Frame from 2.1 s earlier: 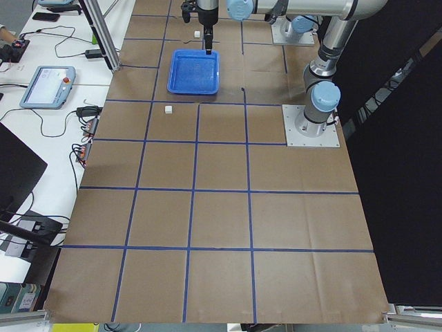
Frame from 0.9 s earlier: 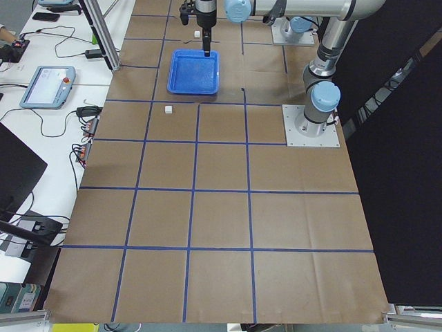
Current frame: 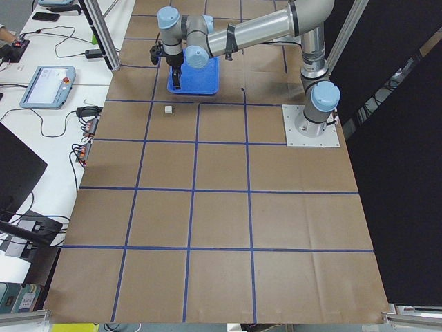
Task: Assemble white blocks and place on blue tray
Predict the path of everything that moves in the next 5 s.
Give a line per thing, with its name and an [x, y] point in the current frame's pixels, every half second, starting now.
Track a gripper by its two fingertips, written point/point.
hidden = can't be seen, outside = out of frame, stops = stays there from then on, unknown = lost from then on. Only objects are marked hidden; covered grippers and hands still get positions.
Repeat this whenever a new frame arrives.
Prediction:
small white block: [168, 109] [168, 109] [168, 109] [168, 109] [175, 101] [183, 91] [190, 82] [196, 78] [198, 77] stops
small white block: hidden hidden hidden [197, 34] [196, 28] [194, 21] [195, 15] [198, 12] [200, 12] [202, 12] hidden
robot's left gripper: [179, 89]/[180, 75] [170, 106]/[171, 93] [168, 113]/[169, 101] [169, 113]/[170, 106] [167, 114]/[168, 109] [176, 98]/[181, 94] [189, 85]/[195, 83] [194, 79]/[200, 79] [195, 79]/[201, 79] [197, 77]/[203, 77] [195, 74]/[206, 74]
robot's right gripper: outside [202, 13]/[188, 11] [204, 29]/[190, 27] [204, 33]/[191, 32] [202, 35]/[192, 34] [198, 34]/[193, 33] [195, 24]/[190, 23] [203, 12]/[198, 11] stops

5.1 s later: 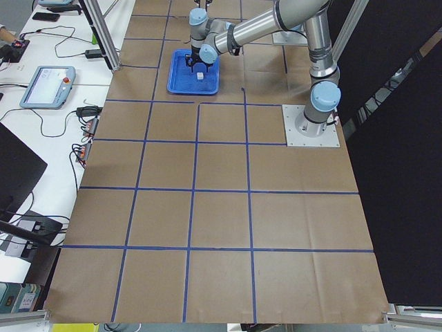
small white block: hidden hidden hidden hidden [193, 65] [195, 68] [197, 71] [198, 71] stops
robot's left gripper: [194, 72]/[207, 72] [196, 60]/[211, 58] [205, 47]/[223, 43] [212, 41]/[228, 33] [219, 42]/[225, 31] stops
robot's right gripper: [206, 14]/[200, 13] [206, 17]/[200, 17] [201, 32]/[195, 32] [195, 55]/[189, 54] [197, 66]/[191, 66] [199, 71]/[193, 70] [201, 72]/[195, 71] [201, 72]/[196, 72] stops

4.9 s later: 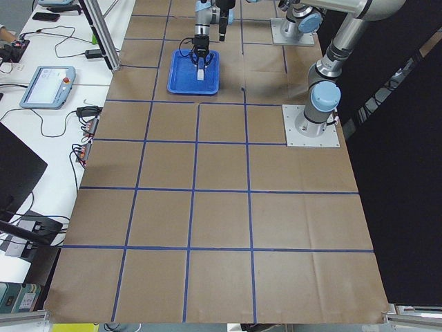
robot's left gripper: [222, 41]/[223, 30] [222, 42]/[223, 31] [223, 44]/[225, 33] [225, 45]/[227, 33] [227, 45]/[228, 34] [230, 45]/[231, 34] [233, 43]/[234, 33] [233, 43]/[235, 32] stops
robot's right gripper: [204, 74]/[198, 74] [204, 74]/[199, 74] [204, 74]/[198, 74] [204, 74]/[198, 74] [204, 75]/[198, 74] [206, 74]/[197, 73] [205, 67]/[190, 65] [205, 52]/[192, 48] [208, 39]/[200, 33] [212, 12]/[209, 5] outside

